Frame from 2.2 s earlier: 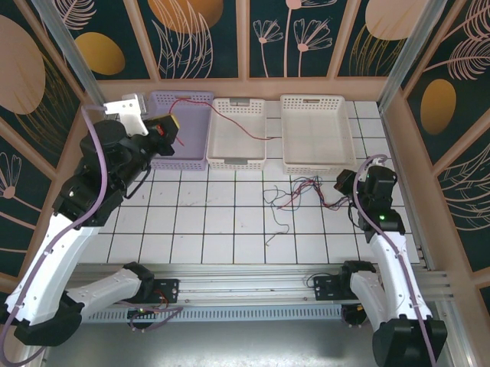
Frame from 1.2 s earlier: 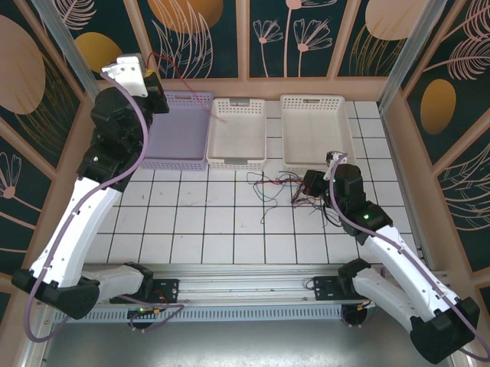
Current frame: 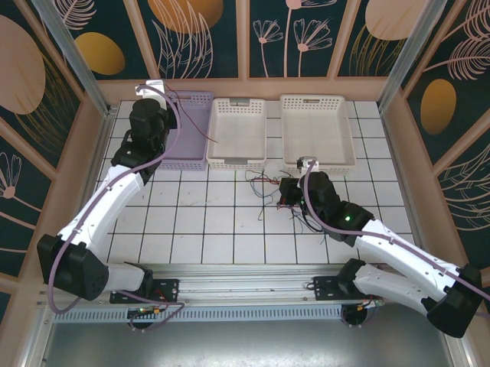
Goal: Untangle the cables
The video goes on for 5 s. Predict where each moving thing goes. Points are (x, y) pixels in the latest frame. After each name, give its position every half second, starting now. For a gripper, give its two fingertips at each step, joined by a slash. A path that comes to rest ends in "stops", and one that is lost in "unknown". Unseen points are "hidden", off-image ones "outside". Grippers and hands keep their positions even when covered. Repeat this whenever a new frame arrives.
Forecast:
red cable: (185, 113) (167, 92) (166, 112) (171, 131) (178, 138) (178, 134) stops
red cable: (278, 191) (277, 192) (275, 192) (274, 193) (273, 193) (271, 194) (269, 196) (261, 205) stops
tangle of red, blue and black cables: (278, 197) (277, 198) (276, 199) (274, 199) (273, 200) (272, 201) (271, 202) (258, 206) (257, 206) (259, 205) (263, 205)
robot's left gripper: (163, 98)/(163, 98) (152, 84)/(152, 84) (153, 94)/(153, 94) (171, 123)/(171, 123) (182, 140)/(182, 140) (184, 133)/(186, 133) (177, 130)/(193, 128) (189, 127)/(210, 122) (211, 173)/(225, 172) (234, 196)/(242, 200) (242, 200)/(250, 205)
robot's right gripper: (283, 180)/(283, 180) (282, 180)/(282, 180) (278, 181)/(278, 181) (274, 184)/(275, 184) (271, 186)/(271, 186) (267, 190)/(267, 190) (265, 192)/(265, 192) (265, 176)/(265, 176) (271, 160)/(271, 160) (264, 159)/(264, 159) (261, 158)/(261, 158)

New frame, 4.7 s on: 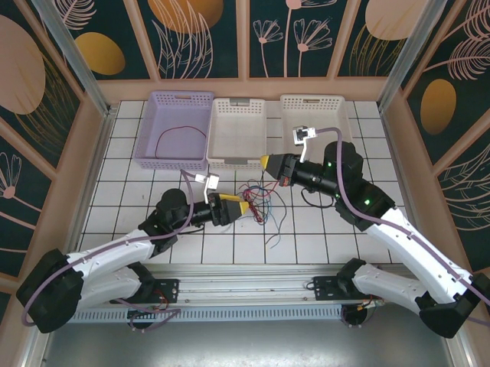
red cable: (258, 201) (262, 204) (260, 206) (256, 207) (252, 206) (248, 195) (249, 192) (254, 194) (270, 192) stops
tangle of red, blue and black cables: (260, 204) (264, 205) (261, 205) (257, 206) (252, 205) (248, 197) (248, 196) (249, 198) (264, 195) stops
robot's left gripper: (240, 199)/(248, 204) (243, 198)/(251, 202) (249, 201)/(254, 203) (251, 202)/(251, 202) (245, 200)/(245, 200) (243, 192)/(243, 192) (243, 189)/(243, 189) (244, 185)/(244, 185) (219, 188)/(228, 194) (215, 194)/(226, 197) (219, 201)/(228, 202)
robot's right gripper: (262, 159)/(262, 159) (260, 161)/(260, 161) (259, 163)/(259, 163) (259, 164)/(259, 164) (261, 171)/(269, 171) (248, 209)/(257, 206) (247, 210)/(257, 205) (251, 205)/(251, 205) (273, 193)/(274, 193) (270, 197)/(270, 197) (269, 197)/(270, 197)

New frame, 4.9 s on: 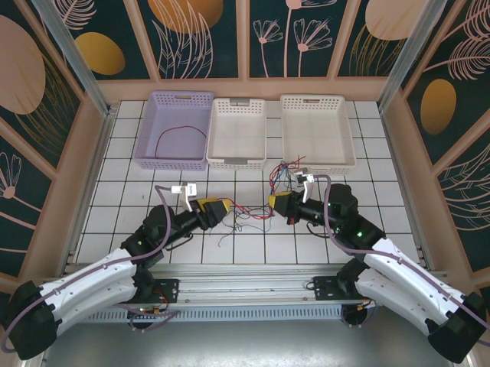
red cable: (269, 193) (268, 193) (267, 193) (262, 205) (258, 203) (258, 202) (257, 201) (253, 197) (250, 202) (257, 195) (269, 197)
tangle of red, blue and black cables: (263, 198) (261, 198) (261, 198) (253, 209) (252, 206) (252, 206) (252, 204) (249, 202) (247, 205) (245, 199) (243, 196)
robot's left gripper: (218, 200)/(229, 201) (222, 199)/(227, 200) (225, 200)/(225, 200) (220, 197)/(220, 197) (220, 200)/(220, 200) (219, 199)/(219, 198) (218, 197)/(218, 197) (208, 194)/(208, 194) (195, 187)/(196, 186) (180, 181)/(180, 181) (165, 179)/(166, 179)
robot's right gripper: (270, 197)/(270, 197) (268, 198)/(268, 198) (268, 198)/(268, 198) (268, 205)/(272, 204) (269, 215)/(277, 215) (257, 228)/(264, 225) (247, 227)/(253, 225) (256, 218)/(256, 218) (296, 206)/(296, 206) (320, 200)/(320, 200) (331, 194)/(331, 194)

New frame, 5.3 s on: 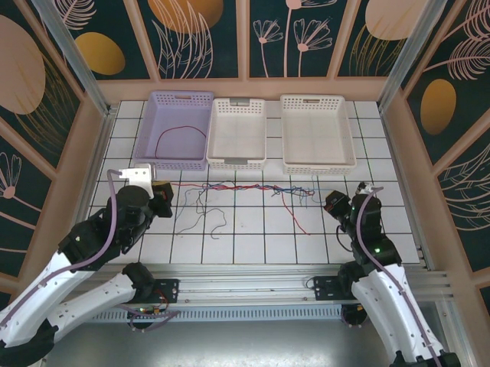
red cable: (274, 198) (270, 211) (266, 224) (271, 222) (282, 212) (293, 201) (304, 196) (314, 191) (325, 187) (279, 157) (234, 127)
tangle of red, blue and black cables: (241, 196) (244, 201) (248, 206) (248, 205) (247, 201) (245, 197) (235, 199) (223, 203) (211, 206) (219, 206) (227, 205)
robot's left gripper: (166, 182)/(166, 182) (186, 187)/(186, 187) (210, 184)/(210, 184) (211, 178)/(211, 178) (205, 173)/(205, 173) (180, 172)/(180, 172) (166, 170)/(167, 170) (141, 165)/(141, 164) (155, 168)/(155, 168) (177, 178)/(177, 178) (185, 183)/(186, 184)
robot's right gripper: (332, 194)/(332, 194) (320, 192)/(324, 195) (281, 201)/(292, 202) (267, 230)/(281, 229) (273, 232)/(273, 232) (308, 204)/(308, 204) (325, 200)/(325, 200) (333, 202)/(333, 203) (339, 193)/(339, 194) (312, 168)/(312, 169) (260, 127)/(260, 127)

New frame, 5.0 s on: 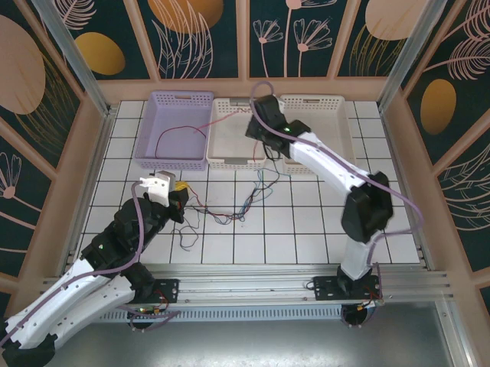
red cable: (234, 127) (206, 117) (179, 118) (170, 127) (172, 132) (175, 134) stops
tangle of red, blue and black cables: (227, 205) (227, 205) (227, 205) (227, 205) (227, 205) (227, 205) (227, 205) (227, 205) (230, 204) (237, 201) (253, 196)
robot's left gripper: (186, 184)/(186, 184) (185, 183)/(186, 183) (185, 183)/(186, 183) (184, 182)/(185, 182) (184, 182)/(185, 182) (183, 182)/(184, 182) (183, 182)/(184, 182) (183, 182)/(183, 182) (185, 182)/(185, 183) (213, 168)/(214, 168) (241, 159)/(242, 159)
robot's right gripper: (259, 126)/(259, 127) (223, 112)/(223, 112) (195, 115)/(195, 115) (186, 124)/(186, 124) (188, 126)/(188, 127) (191, 125)/(194, 125) (190, 125)/(197, 126) (187, 117)/(201, 118) (206, 132)/(225, 131) (245, 206)/(262, 204) (249, 219)/(265, 213)

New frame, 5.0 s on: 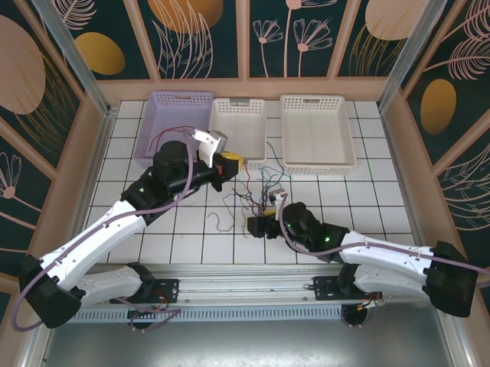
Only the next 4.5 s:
tangle of red, blue and black cables: (253, 196) (251, 196) (250, 196) (250, 195) (250, 196) (250, 196) (249, 191) (249, 186) (265, 185) (283, 177)
robot's left gripper: (241, 159)/(242, 159) (238, 173)/(239, 173) (234, 171)/(234, 172) (232, 170)/(232, 170) (231, 169)/(232, 169) (231, 169)/(232, 169) (221, 162)/(222, 162) (193, 152)/(193, 152) (184, 150)/(185, 150) (178, 148)/(178, 148)
robot's right gripper: (249, 219)/(265, 213) (255, 210)/(271, 205) (252, 218)/(264, 213) (254, 213)/(265, 209) (247, 226)/(259, 220) (239, 221)/(250, 215) (260, 207)/(260, 207) (301, 204)/(301, 204) (338, 193)/(338, 193) (366, 182)/(366, 182)

